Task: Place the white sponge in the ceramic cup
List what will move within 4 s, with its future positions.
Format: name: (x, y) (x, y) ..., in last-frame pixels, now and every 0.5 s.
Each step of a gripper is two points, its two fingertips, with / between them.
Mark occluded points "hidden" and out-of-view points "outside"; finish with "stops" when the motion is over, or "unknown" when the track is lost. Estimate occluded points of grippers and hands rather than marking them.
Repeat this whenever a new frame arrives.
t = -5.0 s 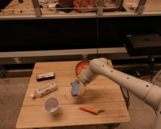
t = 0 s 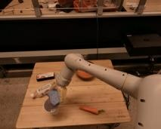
blue-gray sponge: (54, 98) (54, 97) (54, 96) (52, 98) (49, 100) (49, 102) (50, 103) (49, 102) (47, 101)
robot's right gripper: (53, 93)/(52, 91) (53, 93)/(52, 91) (53, 93)/(52, 91) (52, 94)/(50, 92) (48, 96)/(46, 94) (47, 98)/(45, 97) (50, 101)/(43, 96) (55, 104)/(40, 92) (55, 104)/(40, 92)

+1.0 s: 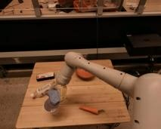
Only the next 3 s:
blue-gray sponge: (54, 96) (52, 98) (49, 100) (49, 102) (50, 103) (49, 102) (47, 101)
robot's right gripper: (53, 93)/(52, 91) (52, 94)/(50, 92) (48, 96)/(46, 94) (47, 98)/(45, 97) (50, 101)/(43, 96) (55, 104)/(40, 92) (55, 104)/(40, 92)

